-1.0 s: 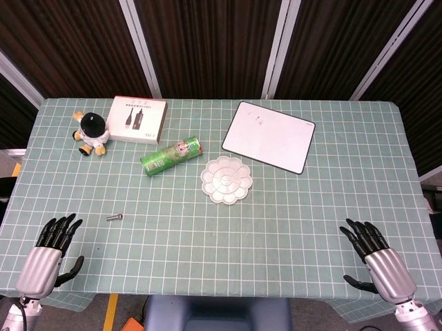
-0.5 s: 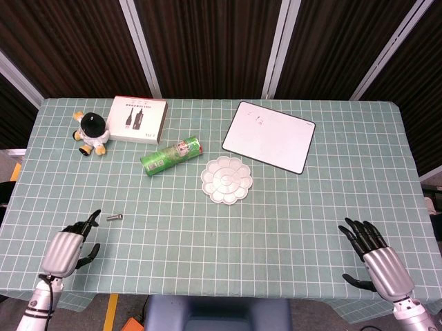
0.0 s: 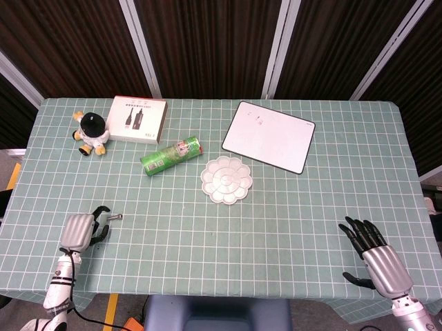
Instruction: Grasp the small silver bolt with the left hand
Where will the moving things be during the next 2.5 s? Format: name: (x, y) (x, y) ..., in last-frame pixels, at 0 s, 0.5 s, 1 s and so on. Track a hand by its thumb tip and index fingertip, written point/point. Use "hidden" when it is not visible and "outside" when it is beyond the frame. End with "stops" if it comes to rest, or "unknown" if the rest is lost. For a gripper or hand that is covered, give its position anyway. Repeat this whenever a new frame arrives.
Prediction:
left robot hand: (107, 226)/(109, 210) (111, 224)/(113, 212) (113, 223)/(113, 216) stops

